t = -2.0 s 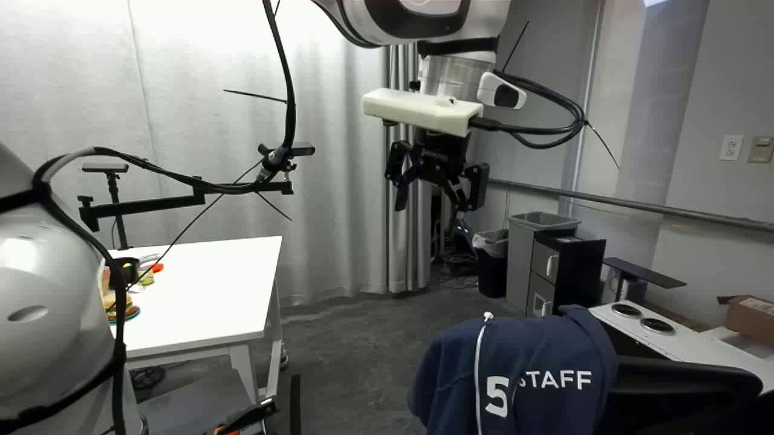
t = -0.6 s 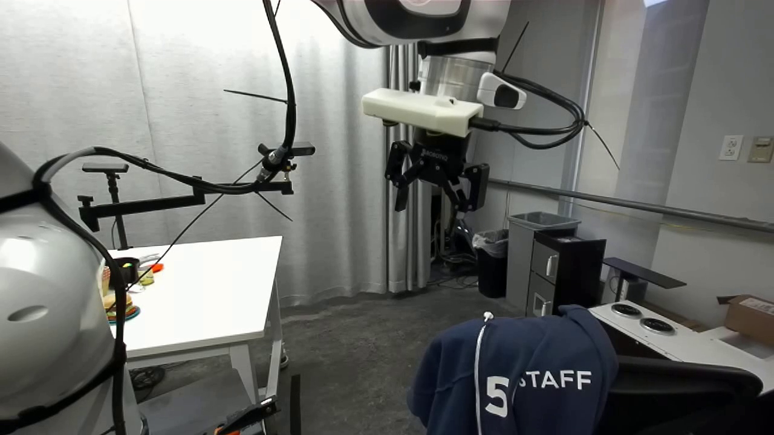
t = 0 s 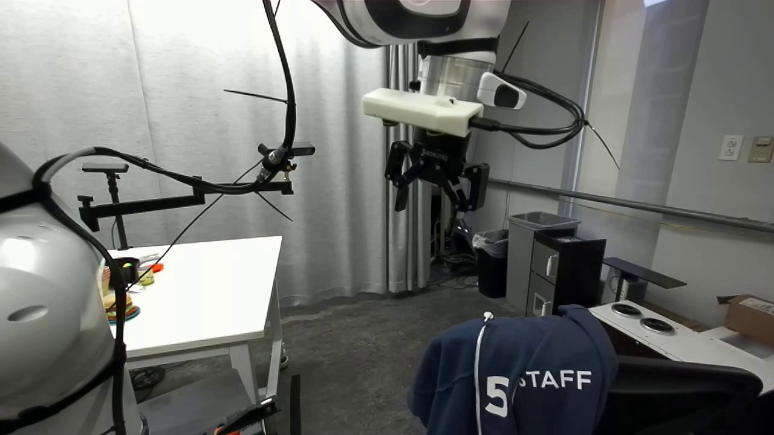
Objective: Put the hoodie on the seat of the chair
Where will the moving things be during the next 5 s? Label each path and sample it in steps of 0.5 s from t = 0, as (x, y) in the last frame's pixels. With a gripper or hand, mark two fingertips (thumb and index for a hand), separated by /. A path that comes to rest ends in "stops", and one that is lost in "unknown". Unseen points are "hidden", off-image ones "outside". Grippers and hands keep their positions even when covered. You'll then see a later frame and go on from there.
gripper: (451, 232)/(403, 212) (451, 232)/(403, 212) (460, 232)/(411, 213) (505, 239)/(450, 227) (546, 234)/(487, 233) (596, 225)/(532, 230) (628, 244)/(562, 249) (645, 242)/(578, 250) (645, 242)/(580, 249) (639, 270)/(575, 273) (641, 334)/(575, 330)

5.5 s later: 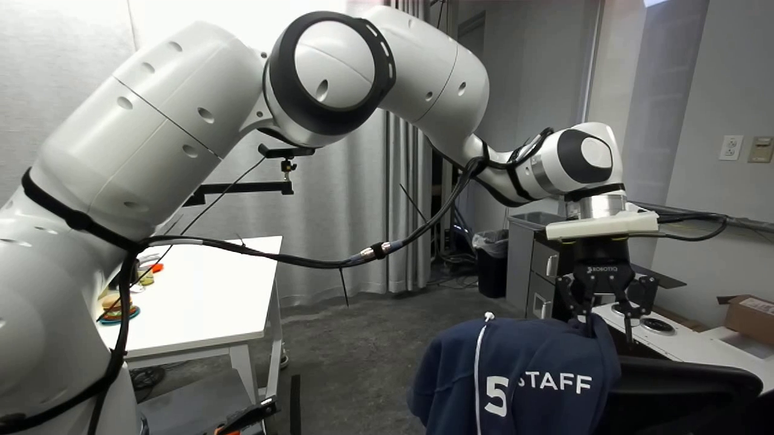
gripper: (632, 342)/(595, 339) (618, 325)/(616, 325) (585, 283)/(584, 283) (547, 275)/(546, 275) (537, 293)/(537, 293) (577, 314)/(555, 321) (604, 305)/(559, 319) (609, 302)/(563, 318) (589, 287)/(545, 302) (589, 296)/(544, 311) (584, 312)/(539, 326)

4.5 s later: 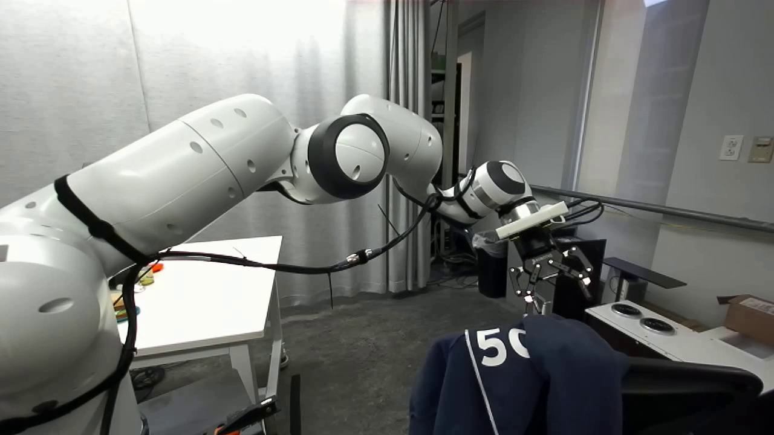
human hand: outside outside outside outside outside (1, 149)/(7, 153) (2, 164)/(12, 167) (2, 181)/(17, 182) (2, 193)/(21, 192) outside outside
gripper: (589, 297)/(544, 312) (584, 312)/(538, 326) (563, 311)/(522, 328) (557, 313)/(519, 330) (560, 332)/(543, 338) (563, 318)/(560, 319) (546, 284)/(544, 286) (527, 285)/(525, 286) (527, 286)/(517, 293) (562, 290)/(531, 306) (611, 295)/(568, 314)

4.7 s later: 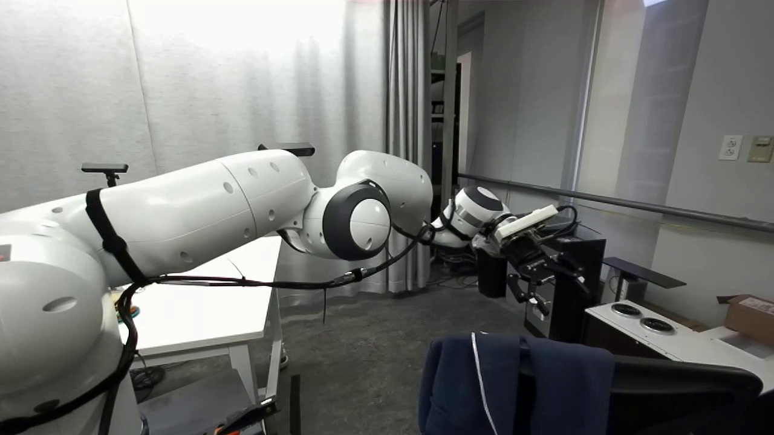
navy blue hoodie: (514, 389) (514, 389) (514, 389) (514, 389) (514, 389) (514, 389) (512, 389) (505, 387) (506, 384) (521, 377) (543, 368)
gripper: (587, 293)/(550, 311) (615, 290)/(573, 311) (616, 257)/(578, 282) (610, 253)/(572, 275) (588, 299)/(545, 306) (581, 328)/(533, 325) (570, 351)/(521, 345) (539, 347)/(501, 344) (529, 343)/(517, 343) (567, 312)/(560, 314) (594, 294)/(589, 297)

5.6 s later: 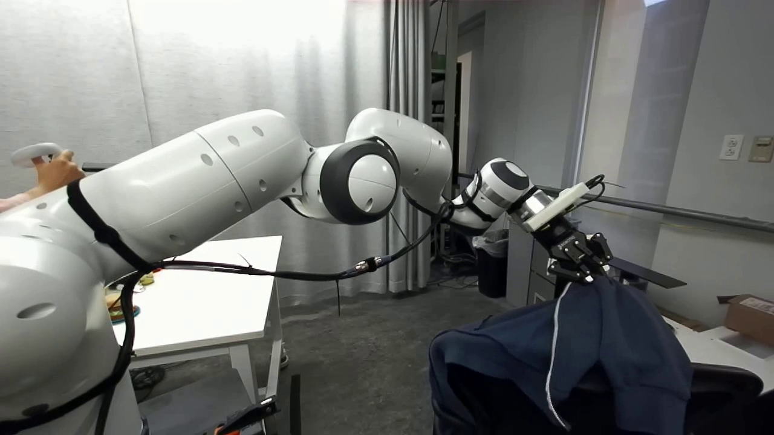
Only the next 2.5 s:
navy blue hoodie: (568, 358) (595, 355) (624, 366) (647, 399) hidden hidden
human hand: (36, 158)/(70, 152) (27, 162)/(63, 157) (19, 166)/(58, 161) outside outside outside
gripper: (611, 284)/(607, 287) (618, 275)/(614, 278) (619, 278)/(614, 283) (587, 289)/(560, 300) (584, 289)/(543, 297) unknown

